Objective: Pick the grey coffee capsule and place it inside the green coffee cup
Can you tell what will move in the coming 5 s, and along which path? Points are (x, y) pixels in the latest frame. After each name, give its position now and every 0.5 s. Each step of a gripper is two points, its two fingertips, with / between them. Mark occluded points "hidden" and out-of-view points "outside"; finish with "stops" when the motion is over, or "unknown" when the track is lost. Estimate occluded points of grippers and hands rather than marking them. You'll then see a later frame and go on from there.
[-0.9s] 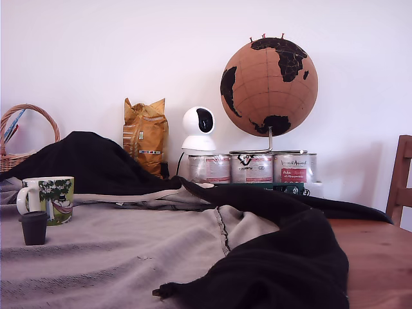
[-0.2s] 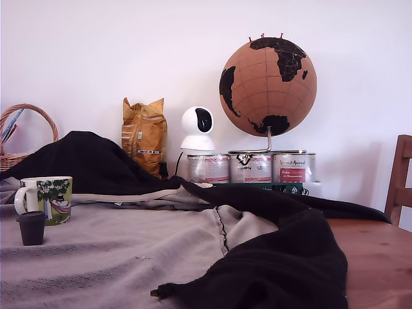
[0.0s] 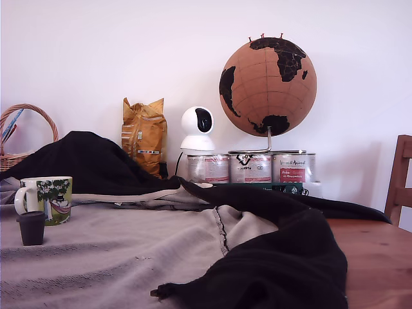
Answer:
grey coffee capsule: (33, 228) (33, 228) (33, 228) (33, 228) (41, 216) (61, 187) (70, 127) (47, 136) hidden hidden hidden
gripper: outside outside outside/(12, 194) (17, 219)/(50, 218) (38, 227)/(61, 227) (62, 195)/(78, 193) (77, 130)/(91, 128) (53, 134)/(68, 132) (49, 147)/(74, 143) (42, 108)/(55, 105) (28, 75)/(29, 75)

